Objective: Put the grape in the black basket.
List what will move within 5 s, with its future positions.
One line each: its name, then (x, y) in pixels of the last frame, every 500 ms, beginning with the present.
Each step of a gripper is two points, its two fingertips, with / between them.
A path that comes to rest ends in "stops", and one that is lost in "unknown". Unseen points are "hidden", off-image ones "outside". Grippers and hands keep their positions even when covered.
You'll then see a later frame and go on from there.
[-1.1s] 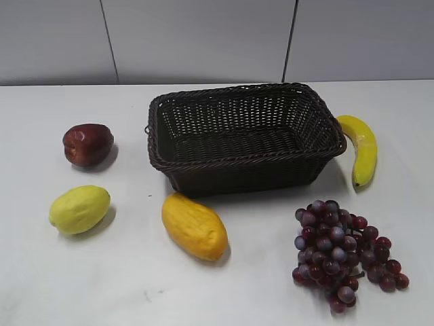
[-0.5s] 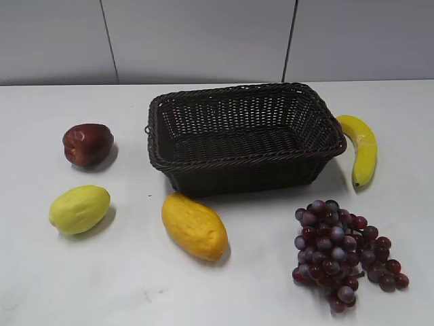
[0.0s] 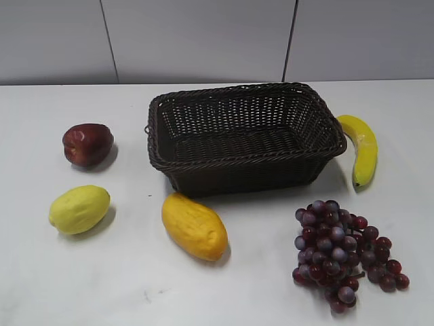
bunch of purple grapes: (348, 255) (348, 255) (348, 255) (348, 255) (350, 256) (349, 226) (337, 143) (312, 39) (279, 84) (247, 137) (243, 143)
robot's right gripper: outside outside (413, 154)/outside (331, 205)/(374, 204) (316, 248)/(355, 244) (329, 229)/(345, 228) (379, 75)/(397, 76) outside (274, 66)/(285, 63) (272, 75)/(311, 61) (374, 40)/(413, 37)

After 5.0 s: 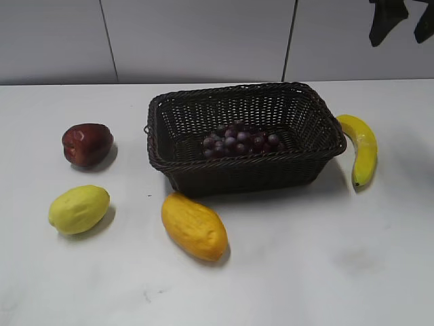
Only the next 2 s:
robot's right gripper: (377, 42)/(415, 40) outside outside/(222, 37) outside outside

